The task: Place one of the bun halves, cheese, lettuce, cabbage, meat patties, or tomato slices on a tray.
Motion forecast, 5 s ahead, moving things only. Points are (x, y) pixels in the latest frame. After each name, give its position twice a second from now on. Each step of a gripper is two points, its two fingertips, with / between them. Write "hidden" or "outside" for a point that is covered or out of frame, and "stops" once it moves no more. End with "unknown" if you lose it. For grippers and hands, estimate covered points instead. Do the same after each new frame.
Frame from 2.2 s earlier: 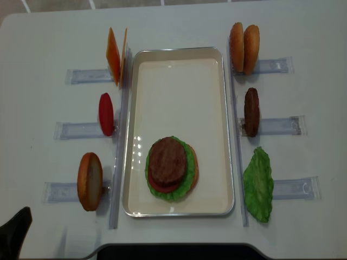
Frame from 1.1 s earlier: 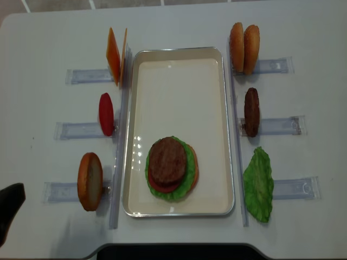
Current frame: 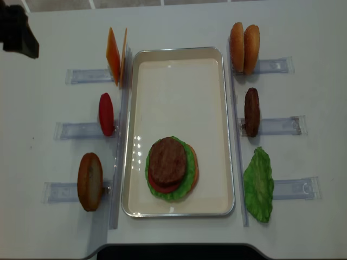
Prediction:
robot's left gripper: outside/(33, 46) (15, 11)/(54, 6) (33, 6)/(69, 1) (38, 12)/(73, 6) (36, 4)/outside (44, 16)/(77, 11) (45, 22)/(78, 18) outside (120, 16)/(151, 16) (126, 26)/(157, 25) (127, 27)/(157, 26)

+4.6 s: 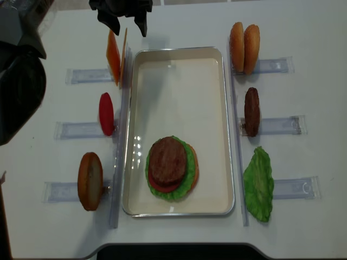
orange cheese slice: (123, 58) (123, 58) (123, 58) (124, 58) (124, 58) (124, 58) (123, 58) (123, 58) (123, 58) (123, 55) (125, 44)
robot's left gripper: (127, 26)/(157, 25) (127, 27)/(157, 26) (127, 28)/(157, 27) (132, 38)/(161, 37) (132, 39)/(161, 39) (133, 39)/(158, 38) (124, 45)/(148, 45) (130, 45)/(142, 45) (133, 44)/(134, 44) (132, 42)/(133, 42) (133, 29)/(134, 29)

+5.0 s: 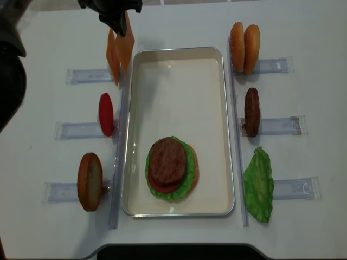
orange cheese slice: (125, 43) (120, 42) (134, 35) (152, 51) (163, 82) (170, 117) (173, 140) (175, 148) (171, 158) stops
robot's left gripper: (132, 27)/(133, 27) (125, 28)/(126, 28) (146, 9)/(147, 8) (166, 23)/(167, 23) (183, 54)/(184, 54) (182, 94)/(182, 94) (185, 118)/(186, 118) (189, 126)/(189, 126) (184, 136)/(184, 136) (178, 141)/(179, 141) (178, 138)/(179, 137)

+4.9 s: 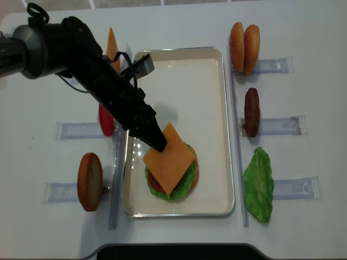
robot's left gripper: (178, 138)/(178, 138) (177, 137)/(177, 136) (175, 137)/(176, 137) (173, 137)/(174, 137) (167, 134)/(182, 133) (157, 120)/(176, 118) (128, 88)/(150, 89) (93, 74)/(117, 80) (33, 56)/(61, 56) (14, 64)/(42, 64) (1, 131)/(29, 131)

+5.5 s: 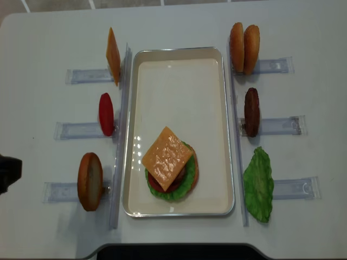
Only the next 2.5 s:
robot's left gripper: outside/(23, 149) outside outside outside/(20, 185) outside/(18, 182) outside/(17, 182)

